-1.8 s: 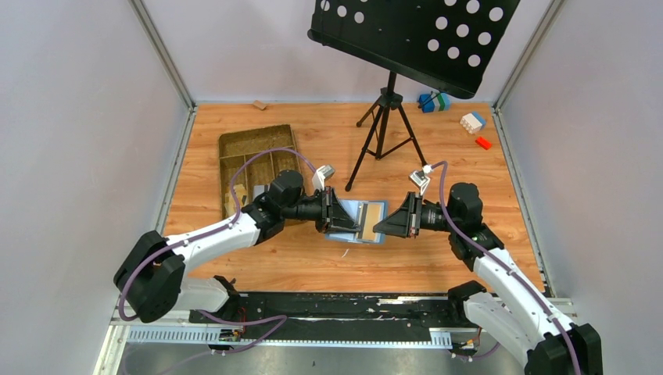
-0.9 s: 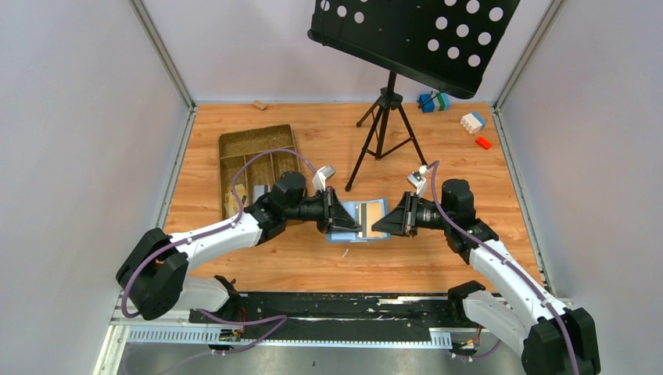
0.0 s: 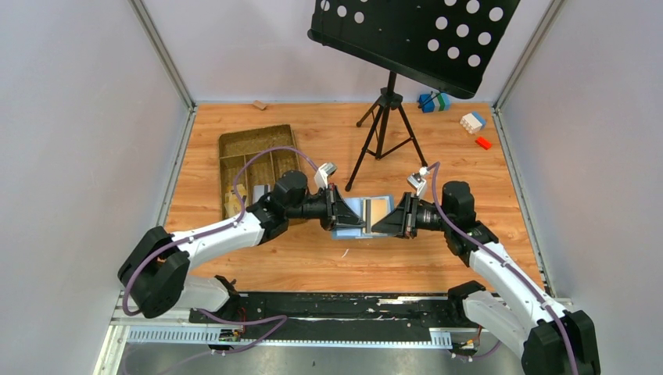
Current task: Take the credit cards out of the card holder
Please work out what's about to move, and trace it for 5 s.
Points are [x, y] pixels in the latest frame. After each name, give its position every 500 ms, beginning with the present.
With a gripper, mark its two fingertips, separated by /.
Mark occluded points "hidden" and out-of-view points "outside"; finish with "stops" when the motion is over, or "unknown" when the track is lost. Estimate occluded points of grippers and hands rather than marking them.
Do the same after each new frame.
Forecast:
blue card holder: [364, 218] [365, 222] [364, 220] [364, 217] [367, 218] [373, 224] stops
tan card with black stripe: [375, 216] [368, 220] [368, 218] [368, 216] [356, 211] [310, 199] [248, 194] [240, 200] [238, 206] stops
robot's left gripper: [364, 222]/[364, 222] [353, 225]/[353, 225] [358, 223]/[362, 220] [356, 224]/[361, 220] [361, 217]/[361, 217] [318, 211]/[318, 211] [249, 193]/[249, 193] [233, 195]/[233, 195] [235, 205]/[235, 205] [233, 205]/[253, 203] [296, 237]/[318, 232]
robot's right gripper: [371, 229]/[372, 230] [372, 232]/[372, 232] [371, 230]/[372, 230] [371, 229]/[371, 230] [372, 228]/[372, 228] [379, 235]/[379, 235] stops

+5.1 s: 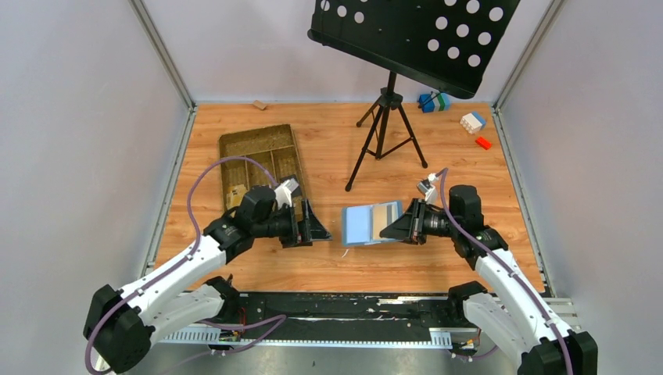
blue card holder: [373, 224] [370, 229] [369, 231] [364, 236] [366, 236] [369, 242] [375, 242] [380, 244] [384, 244] [387, 245] [401, 248]
beige card with dark stripe: [383, 222] [381, 227] [380, 230] [375, 236] [376, 236] [378, 242] [384, 241] [389, 244] [393, 245] [395, 246] [406, 247]
robot's left gripper: [313, 242]/[331, 235] [350, 229]/[359, 221] [356, 224]/[356, 224] [356, 228]/[356, 228] [358, 230]/[358, 230] [365, 237]/[365, 237] [375, 237]/[375, 237] [377, 238]/[377, 238] [384, 235]/[384, 235] [379, 241]/[388, 237] [386, 258]/[400, 254]
robot's right gripper: [380, 234]/[381, 234] [380, 239]/[380, 239] [384, 229]/[389, 233] [387, 233]/[387, 234] [386, 233]/[386, 233] [386, 238]/[386, 238] [387, 237]/[390, 238] [385, 239]/[395, 242] [388, 242]/[395, 244] [395, 247]/[395, 247] [408, 251]/[408, 251]

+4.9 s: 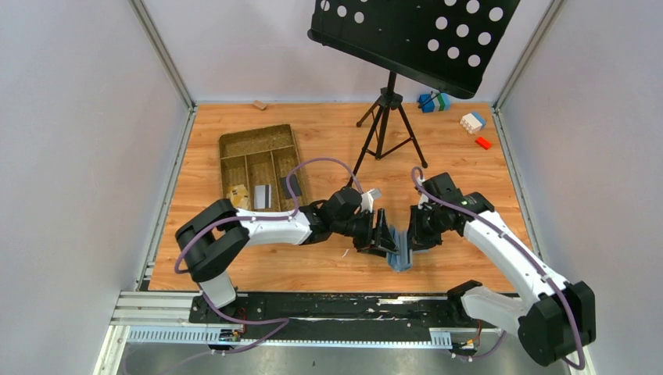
blue card holder: [400, 249] [408, 247] [398, 250] [392, 253] [390, 254] [388, 256] [386, 257] [381, 256] [381, 255] [380, 243] [384, 232]
golden yellow card: hidden hidden hidden hidden hidden [378, 258] [379, 258] [375, 255] [375, 254] [375, 242] [378, 231]
beige card with dark stripe: [404, 248] [412, 247] [405, 249] [399, 251] [395, 253] [390, 256] [390, 257] [390, 255] [392, 255] [391, 243] [394, 232]
robot's left gripper: [387, 255]/[400, 251] [386, 259]/[401, 256] [388, 261]/[404, 259] [381, 263]/[397, 260] [373, 261]/[389, 256] [372, 261]/[387, 255] [374, 261]/[377, 260] [366, 261]/[369, 260] [367, 258]/[367, 258] [368, 245]/[368, 245] [370, 235]/[370, 235]
robot's right gripper: [405, 249]/[406, 249] [416, 245]/[416, 245] [402, 248]/[405, 248] [393, 247]/[402, 247] [387, 251]/[399, 252] [380, 253]/[397, 255] [381, 256]/[394, 258] [387, 255]/[397, 256] [394, 247]/[407, 249] [390, 233]/[396, 234] [386, 224]/[390, 226]

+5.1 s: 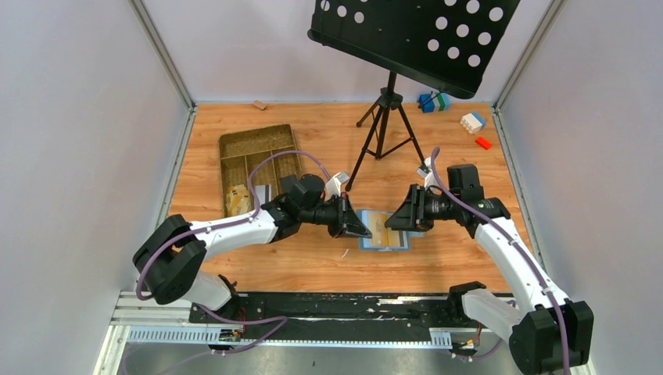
blue card holder: [384, 230] [386, 225] [387, 220] [388, 216] [379, 221] [365, 229] [356, 237] [353, 245] stops
golden yellow card: [378, 229] [380, 223] [381, 218] [380, 213] [382, 211] [385, 209] [386, 210] [386, 219] [370, 215] [366, 210] [349, 207]
beige card with dark stripe: [395, 230] [396, 224] [398, 218] [399, 213] [390, 218] [376, 227] [366, 236] [365, 244] stops
robot's left gripper: [370, 234]/[370, 234] [371, 229]/[371, 229] [374, 224]/[374, 224] [371, 222]/[371, 222] [368, 214]/[368, 214] [360, 216]/[360, 216] [344, 248]/[344, 248] [323, 248]/[335, 247] [342, 215]/[354, 212] [357, 207]/[362, 203] [354, 204]/[354, 204]
robot's right gripper: [386, 224]/[390, 226] [384, 223]/[388, 225] [382, 218]/[386, 221] [381, 212]/[382, 213] [379, 206]/[379, 206] [380, 207]/[380, 207] [388, 210]/[388, 210] [389, 219]/[389, 219] [371, 215]/[371, 215] [366, 209]/[366, 209] [365, 209]/[368, 212]

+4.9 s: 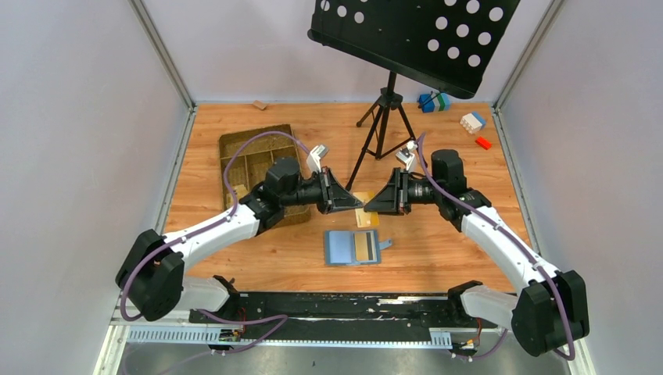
golden yellow card: [366, 209] [302, 199] [273, 200] [255, 201] [239, 202] stops
robot's left gripper: [360, 203]/[360, 203] [301, 195]/[301, 195] [250, 194]/[250, 194] [236, 195]/[236, 195] [235, 197]/[236, 197] [233, 193]/[248, 193] [289, 234]/[312, 234] [313, 253]/[335, 251] [325, 256]/[343, 252] [339, 256]/[341, 256] [341, 251]/[341, 251]
robot's right gripper: [365, 208]/[367, 209] [367, 211]/[372, 213] [369, 214]/[373, 216] [372, 216]/[377, 218] [382, 223]/[395, 225] [381, 233]/[403, 238] [376, 235]/[392, 238] [375, 243]/[387, 244] [377, 246]/[384, 247] [380, 250]/[383, 250] [377, 247]/[400, 247]

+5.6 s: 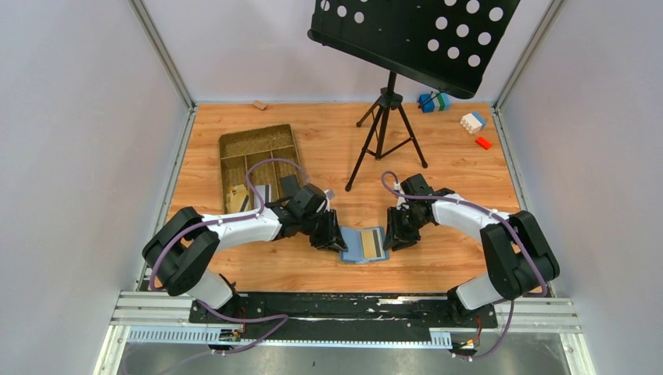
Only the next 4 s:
blue card holder: [364, 244] [364, 243] [364, 242] [371, 212] [370, 209] [368, 211] stops
beige card with dark stripe: [372, 243] [372, 243] [373, 242] [381, 211] [380, 206] [378, 207] [377, 207] stops
robot's left gripper: [343, 251]/[348, 249] [349, 250]/[359, 246] [356, 250]/[357, 250] [363, 219]/[364, 219] [365, 217]/[365, 216] [337, 218]/[348, 213] [352, 220]/[356, 218] [364, 220]/[368, 217] [367, 216]/[368, 215]
robot's right gripper: [385, 248]/[391, 249] [384, 249]/[389, 249] [385, 243]/[398, 245] [385, 210]/[403, 217] [382, 205]/[386, 208] [384, 210]/[384, 210] [384, 210]/[384, 211] [379, 210]/[379, 210] [377, 206]/[377, 207]

